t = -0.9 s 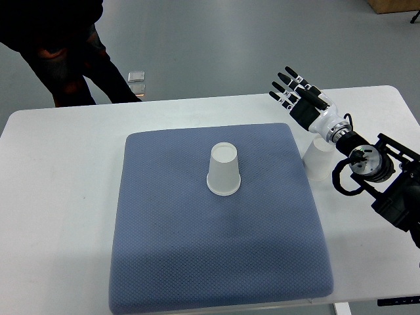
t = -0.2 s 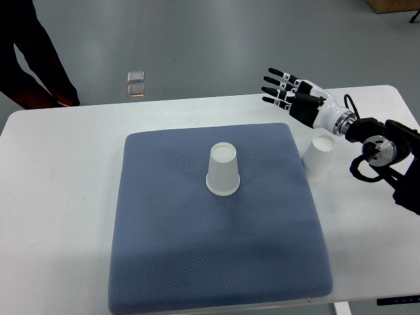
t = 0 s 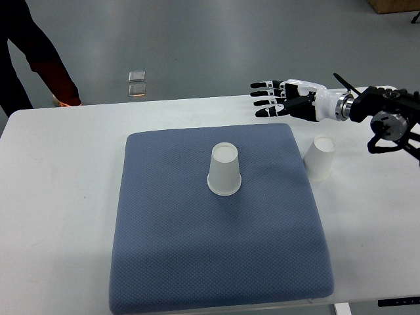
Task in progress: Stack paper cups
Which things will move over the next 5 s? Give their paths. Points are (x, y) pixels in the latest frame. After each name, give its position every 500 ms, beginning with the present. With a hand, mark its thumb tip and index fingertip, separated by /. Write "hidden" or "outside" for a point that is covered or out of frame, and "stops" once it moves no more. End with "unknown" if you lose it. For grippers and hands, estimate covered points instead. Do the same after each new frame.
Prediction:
white paper cup: (320, 158) (320, 158) (320, 158) (320, 158) (320, 158) (320, 158) (319, 158) (319, 156) (320, 154) (331, 103) (323, 71)
black and white robot hand: (278, 109)/(252, 85) (307, 112)/(276, 88) (328, 118)/(296, 92) (335, 128)/(309, 99) (340, 146)/(320, 118) (333, 159)/(316, 131) (329, 163)/(313, 135) (329, 160)/(316, 135) (329, 154)/(318, 131) (345, 101)/(327, 73) (340, 67)/(314, 39)

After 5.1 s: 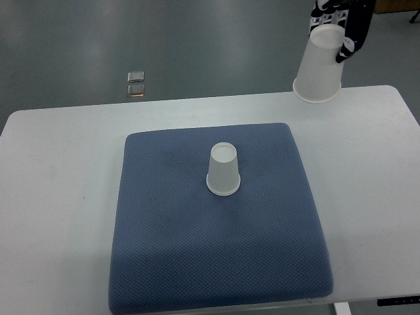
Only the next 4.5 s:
white paper cup: (321, 64) (278, 91) (234, 118) (221, 136) (223, 156) (224, 165) stops
black and white robot hand: (339, 60)/(311, 32) (293, 88)/(267, 60) (247, 115)/(223, 87) (232, 134)/(211, 107) (235, 140)/(213, 117) (245, 111)/(222, 93) (259, 57)/(237, 46) (282, 27)/(257, 15) (325, 79)/(288, 44) (323, 90)/(285, 52)

